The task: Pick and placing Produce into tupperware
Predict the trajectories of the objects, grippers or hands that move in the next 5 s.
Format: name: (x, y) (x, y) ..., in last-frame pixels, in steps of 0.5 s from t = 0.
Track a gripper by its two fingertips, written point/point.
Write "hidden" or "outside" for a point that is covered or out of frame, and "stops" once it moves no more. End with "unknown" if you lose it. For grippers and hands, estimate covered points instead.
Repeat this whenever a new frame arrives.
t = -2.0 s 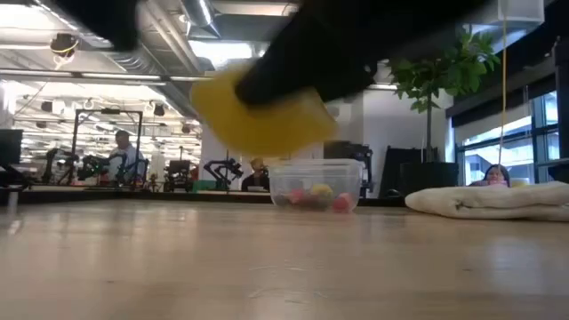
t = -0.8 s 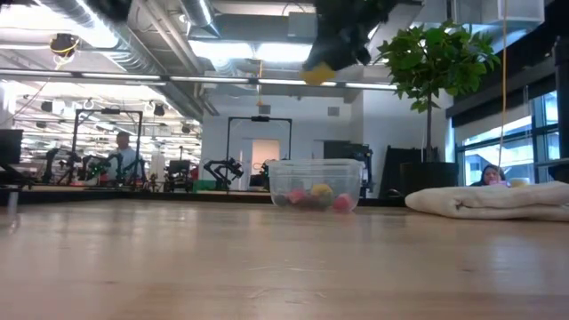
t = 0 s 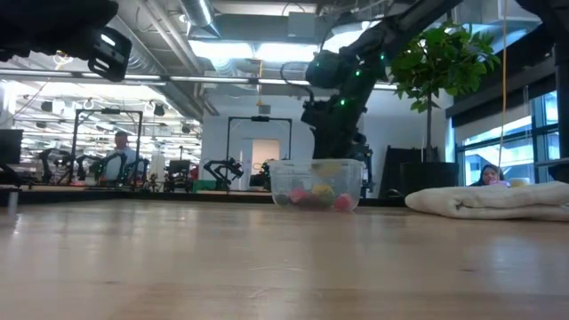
yellow toy produce: (326, 169) (328, 178) (328, 178) (323, 181) (315, 186) stops
robot's left gripper: (114, 5)/(108, 0) (111, 13)/(109, 11) (113, 15)/(107, 11) (116, 18)/(104, 8) (119, 20)/(101, 6) (121, 21)/(97, 4) (121, 22)/(94, 1) (119, 20)/(98, 4) outside outside outside
robot's right gripper: (314, 167)/(324, 169) (316, 176)/(326, 177) (316, 176)/(326, 177) (315, 176)/(326, 177) (313, 174)/(324, 176) (298, 102)/(307, 108) (355, 69)/(361, 81) (403, 55)/(402, 72) (435, 65)/(429, 82) (447, 71)/(439, 85) (446, 70)/(438, 84)

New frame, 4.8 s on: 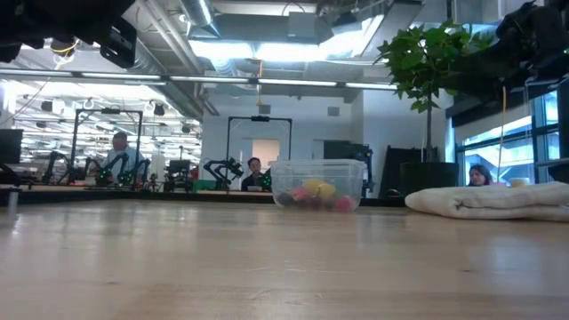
robot's left gripper: outside (184, 31)/(184, 30) (198, 46)/(197, 45) (171, 29)/(167, 24) (157, 17)/(150, 10) (144, 25)/(133, 15) (143, 37)/(134, 29) (143, 58)/(137, 53) stops
robot's right gripper: (447, 68)/(439, 83) (438, 88)/(431, 101) stops

